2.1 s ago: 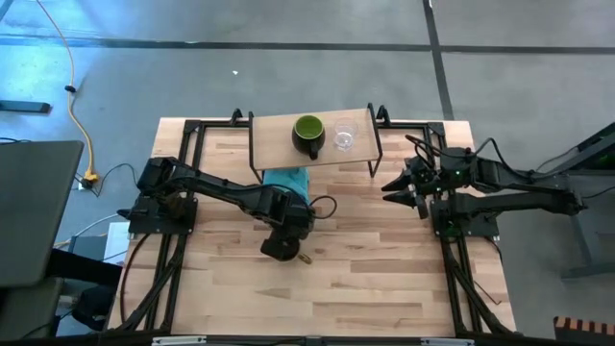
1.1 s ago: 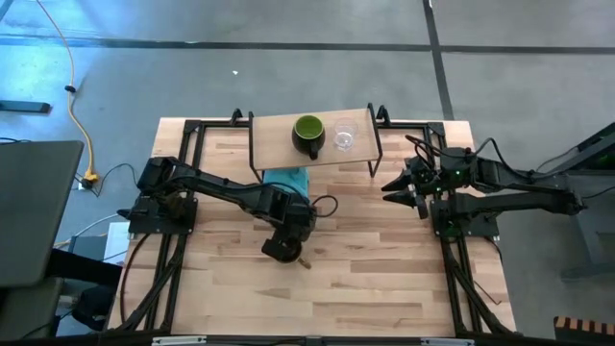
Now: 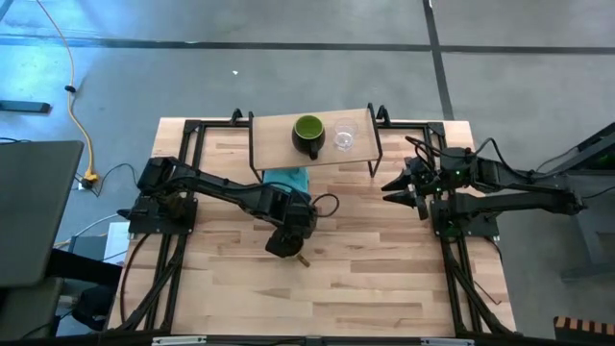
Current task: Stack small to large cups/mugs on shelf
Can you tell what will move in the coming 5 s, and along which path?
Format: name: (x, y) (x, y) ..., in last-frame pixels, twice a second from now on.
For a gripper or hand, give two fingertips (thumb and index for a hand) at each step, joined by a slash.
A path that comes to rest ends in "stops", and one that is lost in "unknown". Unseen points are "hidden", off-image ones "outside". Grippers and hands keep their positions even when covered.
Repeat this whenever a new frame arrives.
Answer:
robot's left gripper: (300, 229)/(299, 232) (299, 235)/(298, 238) (298, 239)/(297, 242) (300, 232)/(295, 243) (288, 233)/(288, 247) (279, 237)/(287, 248) (269, 242)/(280, 249) (269, 250)/(281, 257) (273, 253)/(276, 254) (278, 249)/(279, 250) (275, 236)/(276, 236)

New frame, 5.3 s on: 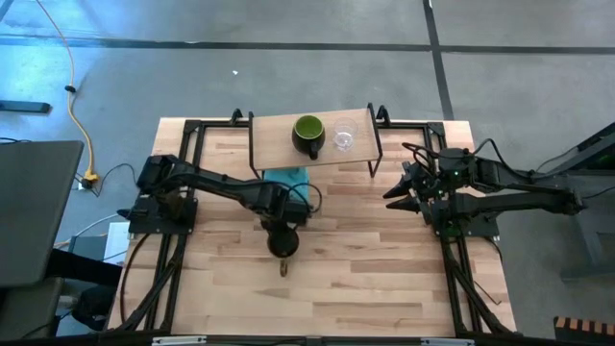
olive-brown mug: (283, 247) (283, 242) (282, 240) (282, 239) (282, 239) (281, 239) (281, 236) (287, 225) (291, 199) (289, 173) (277, 150)
robot's left gripper: (279, 227)/(279, 227) (279, 218)/(281, 221) (280, 221)/(282, 225) (273, 220)/(277, 226) (282, 218)/(283, 224) (282, 223)/(282, 225) (277, 224)/(278, 225) (284, 208)/(284, 209) (289, 174)/(290, 175) (286, 160)/(286, 161) (273, 135)/(274, 136)

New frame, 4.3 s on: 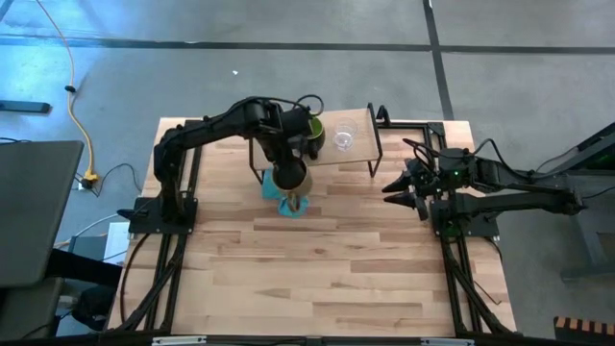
olive-brown mug: (293, 182) (280, 157) (272, 143) (266, 142) (263, 139) (265, 140) (265, 140) (265, 140) (265, 140) (267, 138) (268, 136)
robot's left gripper: (288, 165)/(288, 166) (277, 142)/(277, 143) (267, 125)/(268, 126) (261, 127)/(262, 128) (258, 122)/(259, 124) (260, 125)/(261, 126) (261, 125)/(261, 127) (261, 125)/(262, 126) (261, 123)/(262, 125) stops

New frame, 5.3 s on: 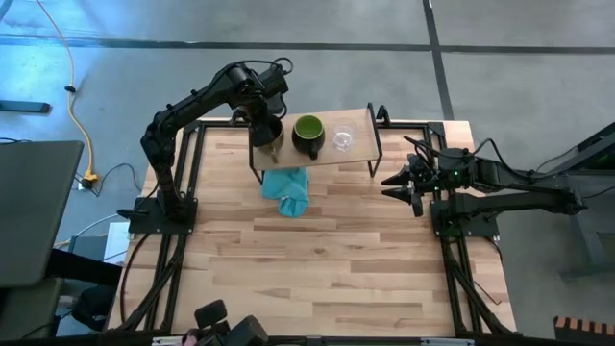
human hand: (193, 337)/(184, 342) (197, 333)/(186, 337) (201, 330)/(187, 333) (202, 328)/(188, 332) (203, 333)/(188, 336) outside outside outside outside outside outside

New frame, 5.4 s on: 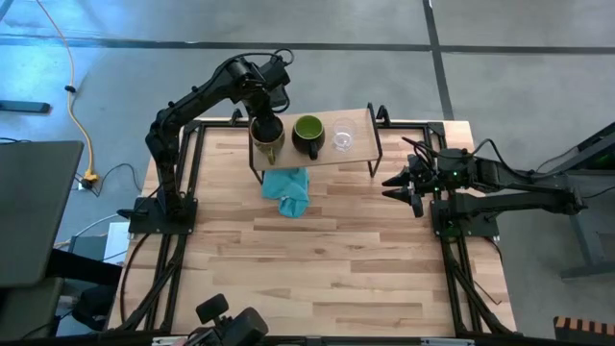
human hand: outside outside outside (195, 335)/(180, 336) (193, 336)/(177, 329) (195, 334)/(176, 324) (190, 336)/(170, 325) (185, 337)/(165, 327) outside outside outside
robot's left gripper: (266, 117)/(268, 122) (267, 116)/(269, 121) (268, 117)/(270, 122) (266, 117)/(268, 123) (266, 120)/(268, 125) (266, 119)/(267, 124) (265, 115)/(266, 121) (264, 96)/(265, 102) (240, 84)/(243, 90) (239, 86)/(240, 92) (228, 77)/(229, 84)
robot's right gripper: (382, 193)/(382, 185) (382, 193)/(382, 185) (382, 193)/(382, 185) (382, 193)/(382, 185) (382, 193)/(382, 185) (382, 193)/(382, 185) (382, 193)/(382, 185) (379, 194)/(379, 186) (377, 191)/(377, 183) (375, 180)/(375, 172) (385, 171)/(383, 163)

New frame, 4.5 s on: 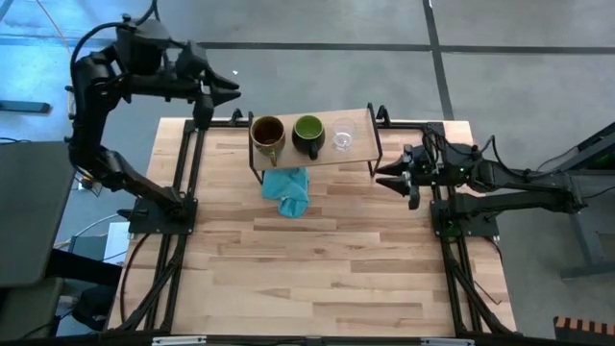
robot's left gripper: (239, 86)/(240, 92) (228, 77)/(229, 84) (185, 63)/(183, 73) (188, 81)/(185, 91) (186, 97)/(183, 107) (198, 115)/(197, 123) (207, 132)/(205, 139) (214, 144)/(212, 151) (220, 143)/(219, 148) (233, 159)/(231, 164) (236, 169)/(234, 175)
robot's right gripper: (375, 180)/(375, 172) (385, 171)/(383, 163) (404, 166)/(403, 156) (415, 162)/(414, 150) (417, 162)/(415, 150) (420, 161)/(419, 149) (420, 166)/(417, 154) (415, 169)/(413, 158) (415, 172)/(412, 160) stops

